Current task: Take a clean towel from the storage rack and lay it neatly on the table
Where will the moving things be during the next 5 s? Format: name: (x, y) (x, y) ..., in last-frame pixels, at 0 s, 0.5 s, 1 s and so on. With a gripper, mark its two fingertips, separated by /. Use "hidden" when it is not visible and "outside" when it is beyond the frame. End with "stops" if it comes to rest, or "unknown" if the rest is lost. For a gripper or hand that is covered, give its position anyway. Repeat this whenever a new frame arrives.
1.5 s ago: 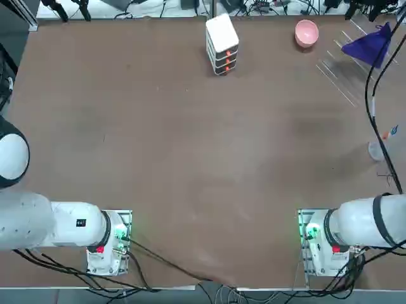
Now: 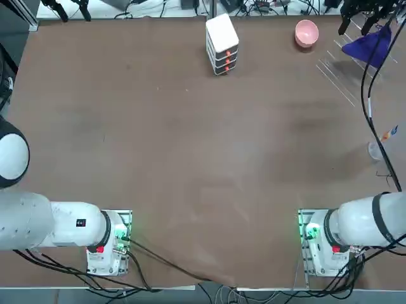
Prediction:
purple towel: (370, 47) (370, 47) (370, 47) (370, 47) (370, 47) (370, 47) (370, 47) (370, 47) (365, 49) (344, 59) (324, 68)
right gripper: (341, 34)/(364, 34) (348, 32)/(371, 32) (356, 30)/(378, 29) (363, 29)/(384, 28) (370, 29)/(388, 29) (377, 29)/(392, 30) (378, 31)/(389, 33) (380, 32)/(385, 34) (375, 34)/(378, 36) (354, 41)/(356, 42) (332, 47)/(335, 48)

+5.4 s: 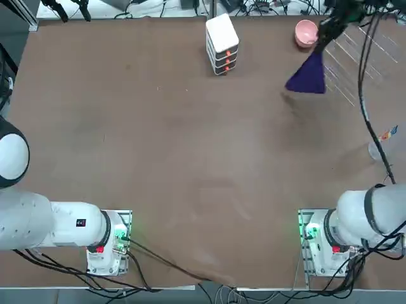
purple towel: (309, 75) (288, 84) (292, 92) (299, 96) stops
right gripper: (316, 51)/(318, 53) (295, 67)/(297, 68) (303, 76)/(306, 77) (315, 83)/(317, 84) (317, 85)/(322, 88) (315, 83)/(323, 86) (313, 79)/(324, 82) (312, 80)/(325, 82) (314, 83)/(326, 86) (316, 85)/(325, 88) (318, 85)/(323, 88)

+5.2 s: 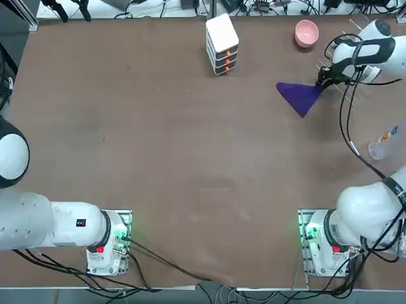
purple towel: (301, 96) (301, 96) (301, 96) (301, 96) (301, 96) (301, 97) (300, 98) (297, 100) (295, 104) (295, 107) (295, 108)
right gripper: (318, 85)/(322, 87) (318, 84)/(321, 85) (318, 82)/(321, 84) (318, 80)/(321, 82) (310, 84)/(312, 85) (304, 98)/(307, 98) (296, 108)/(299, 109) (290, 114)/(292, 114) (285, 115)/(291, 115) (282, 115)/(295, 113) (280, 101)/(297, 101)

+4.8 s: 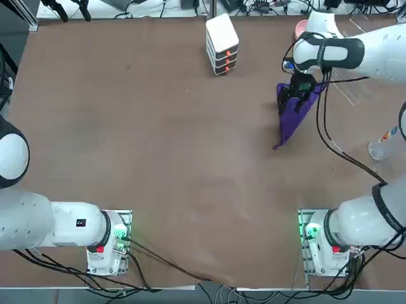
right gripper: (280, 115)/(297, 112) (280, 88)/(296, 90) (278, 74)/(291, 79) (271, 73)/(282, 76) (275, 80)/(285, 83) (277, 83)/(286, 85) (276, 85)/(284, 87) (277, 86)/(284, 87) (279, 87)/(283, 88) stops

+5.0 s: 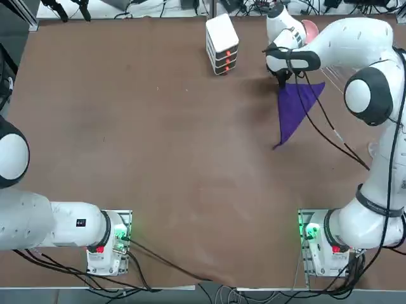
purple towel: (296, 108) (296, 108) (296, 108) (296, 108) (296, 108) (296, 108) (296, 107) (296, 107) (297, 108) (298, 110) (304, 113)
right gripper: (281, 87)/(284, 88) (285, 84)/(287, 84) (285, 84)/(287, 84) (285, 84)/(287, 84) (285, 84)/(287, 84) (285, 83)/(288, 84) (287, 81)/(290, 82) (295, 86)/(297, 86) (308, 98)/(310, 98) (321, 110)/(324, 110) (334, 122)/(337, 122)

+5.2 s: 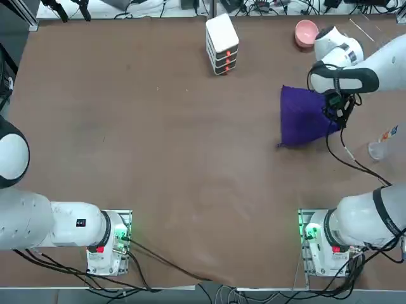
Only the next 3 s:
right gripper: (341, 127)/(343, 127) (335, 132)/(344, 131) (331, 126)/(348, 123) (334, 103)/(353, 100) (337, 71)/(357, 69) (341, 38)/(361, 39) (343, 22)/(363, 24)

